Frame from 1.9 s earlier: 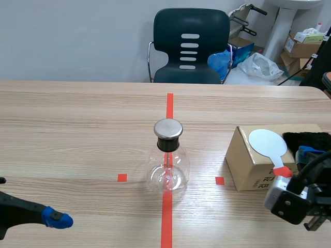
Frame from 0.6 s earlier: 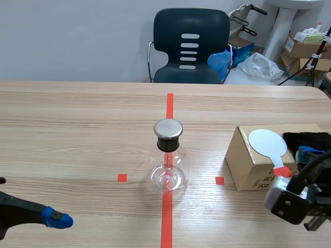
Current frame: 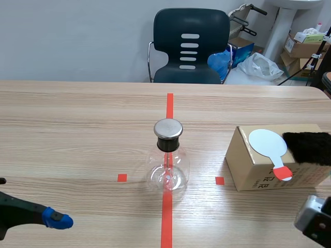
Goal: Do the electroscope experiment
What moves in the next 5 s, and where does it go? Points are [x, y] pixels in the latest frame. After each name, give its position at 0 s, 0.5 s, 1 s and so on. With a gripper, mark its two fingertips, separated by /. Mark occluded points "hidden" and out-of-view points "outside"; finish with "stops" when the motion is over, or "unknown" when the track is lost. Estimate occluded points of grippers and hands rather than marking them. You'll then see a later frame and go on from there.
robot's left gripper: [69, 226]/outside [69, 226]/outside [83, 219]/outside stops
robot's right gripper: outside [301, 190]/outside [282, 192]/[309, 151] [260, 189]/[280, 150] [265, 183]/[291, 145] [278, 172]/[288, 159] [283, 165]/[284, 165] [285, 166]/[285, 165] [285, 166]/[285, 165] [280, 168]/[281, 168] [280, 168]/[281, 167]

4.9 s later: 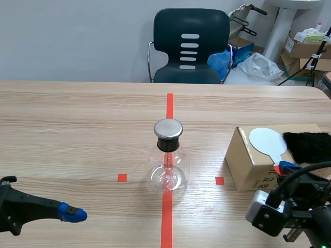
white round paddle with red-taped handle: [271, 147] [271, 147] [271, 147] [271, 147] [276, 137] [281, 128] [255, 104] [224, 110] [221, 122] [218, 121] [217, 120]
robot's left gripper: [83, 219]/outside [83, 219]/outside [83, 219]/outside [83, 219]/outside [83, 219]/outside [83, 219]/outside [112, 214]/[112, 216] [122, 179]/[122, 180] [126, 175]/[126, 175] [132, 169]/[132, 169] [133, 168]/[133, 168]
robot's right gripper: [280, 168]/[281, 167] [280, 168]/[281, 167] [280, 168]/[281, 167] [280, 168]/[281, 167] [280, 167]/[281, 167] [296, 145]/[297, 144] [256, 114]/[257, 113] [231, 120]/[231, 119] [228, 134]/[228, 133] stops

